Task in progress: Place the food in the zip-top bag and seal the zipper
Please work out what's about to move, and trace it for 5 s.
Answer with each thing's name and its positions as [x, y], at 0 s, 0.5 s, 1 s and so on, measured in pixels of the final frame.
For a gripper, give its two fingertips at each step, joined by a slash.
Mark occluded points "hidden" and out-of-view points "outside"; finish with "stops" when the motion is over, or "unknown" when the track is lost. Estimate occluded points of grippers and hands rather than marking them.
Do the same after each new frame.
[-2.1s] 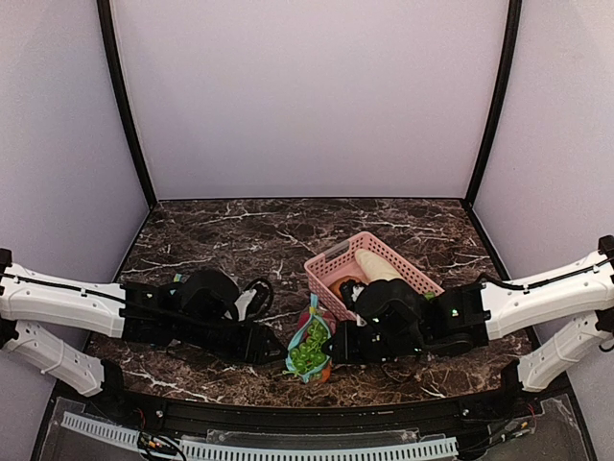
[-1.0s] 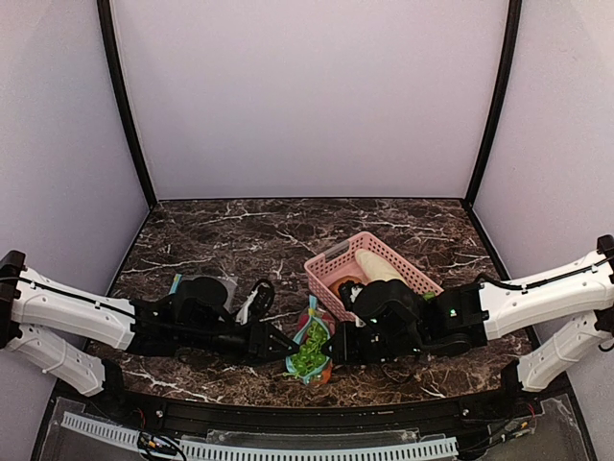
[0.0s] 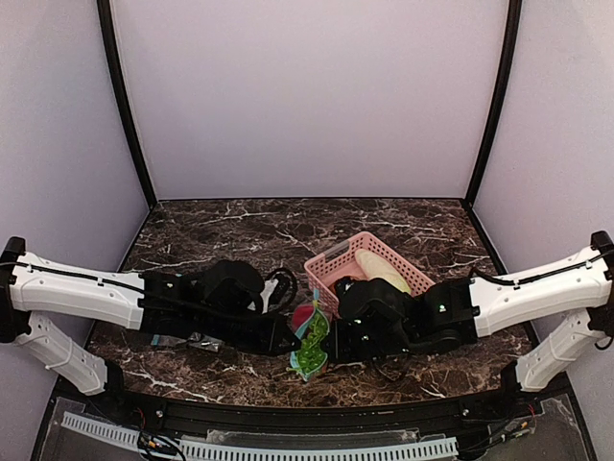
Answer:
orange fruit: [315, 363] [316, 365] [319, 367] [316, 370] [311, 371] [296, 371] [286, 354] [314, 367] stops
robot's left gripper: [298, 346]/[299, 346] [291, 342]/[292, 342] [276, 345]/[300, 349] [290, 349]/[305, 344] [294, 351]/[300, 348] [295, 350]/[295, 350] [301, 333]/[301, 333] [284, 340]/[287, 342] [273, 362]/[297, 364] [274, 356]/[293, 351] [282, 357]/[295, 352]

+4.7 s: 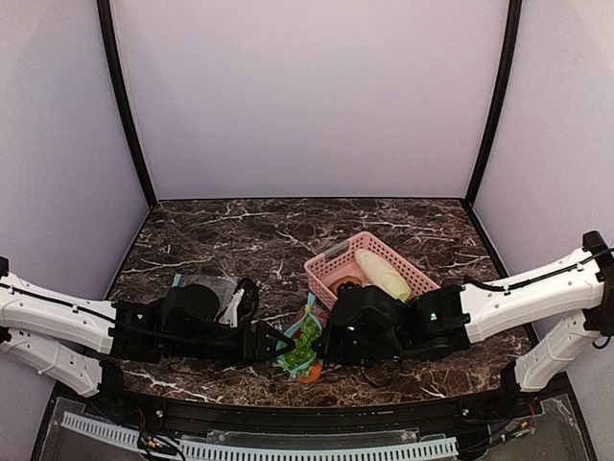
clear zip-top bag with blue zipper: [306, 343] [306, 344] [309, 343] [308, 339] [307, 339] [307, 344] [309, 347] [314, 350] [312, 360] [307, 368] [303, 369]
green grape bunch: [302, 347] [303, 350] [308, 352] [305, 349] [303, 348] [302, 351] [299, 353] [300, 358] [307, 366] [310, 373] [307, 375]
red apple: [312, 323] [308, 325] [303, 325] [307, 320] [310, 319] [316, 323] [321, 327] [323, 329] [316, 339] [308, 347] [305, 349]
orange fruit: [309, 370] [313, 370] [319, 365] [317, 361] [315, 363] [315, 370] [320, 372] [328, 374] [317, 382] [300, 388] [292, 388]
robot's left gripper: [277, 351]/[294, 345] [285, 361]/[296, 358] [297, 363]/[299, 362] [289, 357]/[291, 357] [279, 344]/[296, 345] [281, 346]/[291, 347] [293, 349]/[293, 349] [298, 358]/[298, 358] [299, 353]/[300, 353] [300, 364]/[300, 364] [299, 365]/[299, 365]
robot's right gripper: [314, 344]/[315, 344] [314, 345]/[315, 345] [316, 347]/[317, 347] [309, 345]/[309, 346] [314, 345]/[315, 345] [315, 347]/[316, 347] [308, 351]/[308, 351] [305, 355]/[305, 355] [315, 328]/[333, 328] [319, 328]/[340, 323] [314, 368]/[337, 360]

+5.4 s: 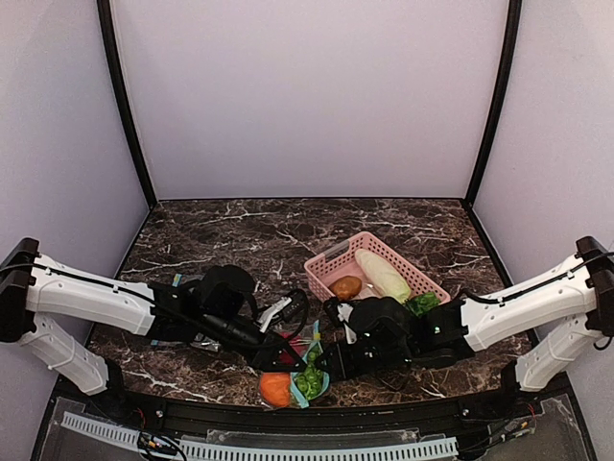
clear zip-top bag with blue zipper: [292, 370] [295, 375] [306, 368] [318, 359] [315, 375] [312, 380] [309, 379] [306, 368] [310, 368] stops
green grape bunch: [310, 376] [314, 383] [324, 377] [337, 370] [341, 385] [340, 388] [339, 384] [339, 369] [342, 368] stops
red apple: [290, 352] [293, 360] [299, 350] [300, 337] [289, 356] [283, 360] [281, 363] [283, 361] [287, 361] [288, 359] [290, 357]
orange fruit: [277, 388] [281, 394] [292, 385] [306, 378] [305, 399] [303, 405] [303, 402] [307, 384] [311, 383] stops
robot's left gripper: [304, 368]/[304, 368] [312, 374]/[312, 374] [305, 349]/[315, 361] [283, 298]/[293, 323] [306, 318]/[298, 341] [313, 324]/[304, 335] [310, 330]/[310, 330] [313, 335]/[312, 335] [315, 331]/[315, 331] stops
robot's right gripper: [316, 363]/[320, 362] [312, 367]/[313, 367] [328, 352]/[329, 352] [342, 350]/[342, 350] [341, 361]/[341, 361] [338, 366]/[337, 366] [338, 363]/[335, 360] [327, 343]/[328, 322] [312, 350]/[316, 335] [320, 343]/[323, 333] [320, 340]/[321, 339]

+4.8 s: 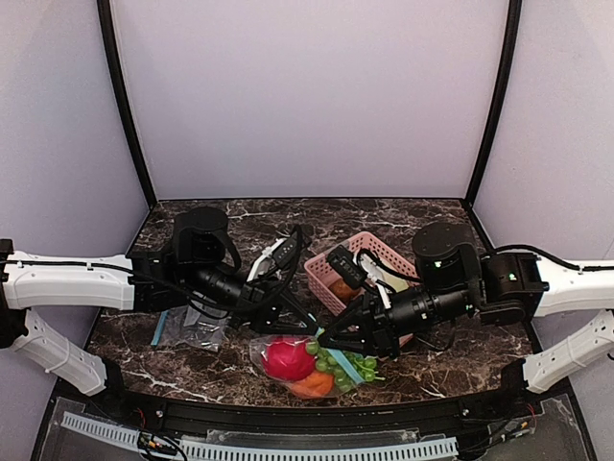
clear zip-top bag with blue zipper: [309, 366] [315, 363] [317, 358] [316, 360] [325, 375] [330, 384] [331, 382] [332, 381] [322, 367] [309, 349] [307, 347]
green grape bunch: [342, 366] [346, 365] [348, 360] [344, 362] [352, 381] [357, 389] [357, 387] [358, 385] [347, 366] [332, 342] [328, 339]
red apple: [289, 358] [292, 353] [292, 350] [289, 350] [297, 367] [301, 376] [299, 376] [297, 375] [287, 364] [275, 350] [272, 349]
orange fruit: [311, 380] [318, 380] [323, 378] [319, 382] [325, 399] [330, 407] [328, 406] [327, 404] [322, 389] [315, 371] [313, 371]
robot's left gripper: [316, 330]/[316, 330] [311, 319]/[311, 319] [297, 309]/[297, 309] [291, 307]/[291, 307] [290, 307]/[290, 307] [298, 300]/[291, 319] [319, 346]/[315, 370] [322, 360]/[321, 374] [304, 342]/[305, 355] [292, 322]/[293, 334] [294, 329]/[294, 341]
robot's right gripper: [320, 342]/[321, 337] [321, 340]/[321, 338] [321, 335]/[322, 334] [323, 338]/[324, 336] [325, 345]/[326, 344] [334, 365]/[335, 364] [330, 358]/[330, 356] [330, 350]/[331, 347] [354, 324]/[368, 309] [370, 337]/[375, 331] [355, 334]/[358, 330]

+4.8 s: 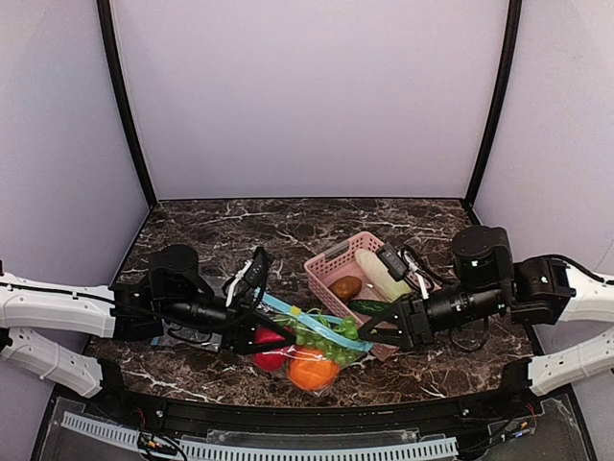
clear zip-top bag with blue zipper: [307, 346] [307, 349] [307, 352] [309, 353] [305, 349] [303, 346] [301, 345] [302, 343] [302, 345] [305, 353] [308, 361]
green grape bunch: [329, 337] [327, 343] [325, 349] [326, 352] [326, 347] [324, 343] [322, 341] [323, 338] [325, 342] [326, 349] [327, 355]
red apple: [272, 348] [272, 351] [275, 352] [278, 353] [273, 350] [268, 347] [267, 345] [265, 343] [265, 345] [269, 352] [273, 361]
orange fruit: [314, 369] [311, 373] [308, 378] [309, 381] [307, 374] [306, 372] [304, 371] [307, 370] [308, 371] [312, 377] [317, 383]
robot's right gripper: [360, 334]/[365, 329] [346, 337]/[347, 336] [328, 348]/[329, 347] [316, 350]/[316, 349] [328, 342]/[330, 338] [345, 341]/[349, 331] [336, 356]/[342, 337] [324, 356]/[335, 337] [324, 342]/[329, 326] [325, 335]/[326, 331] [324, 341]/[324, 340]

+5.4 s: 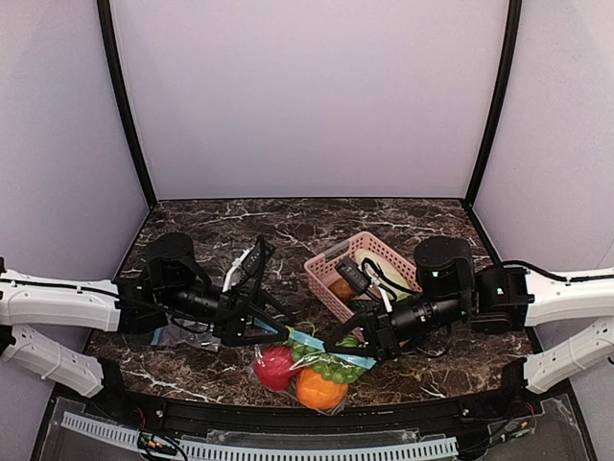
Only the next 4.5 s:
red apple: [276, 368] [272, 373] [271, 378] [273, 380] [276, 376] [274, 372] [270, 367] [266, 366] stops
robot's left gripper: [296, 321]/[287, 335] [310, 335]/[303, 348] [313, 350]/[311, 355] [317, 343]/[309, 359] [286, 325]/[280, 343] [269, 333]/[264, 347] [287, 335]/[280, 344] [288, 333]/[286, 335] [288, 332]/[283, 343] [276, 329]/[274, 334]
robot's right gripper: [326, 347]/[326, 346] [322, 350]/[322, 349] [322, 353]/[322, 352] [321, 355]/[321, 354] [322, 353]/[322, 352] [323, 348]/[324, 347] [321, 342]/[321, 341] [319, 337]/[320, 336] stops

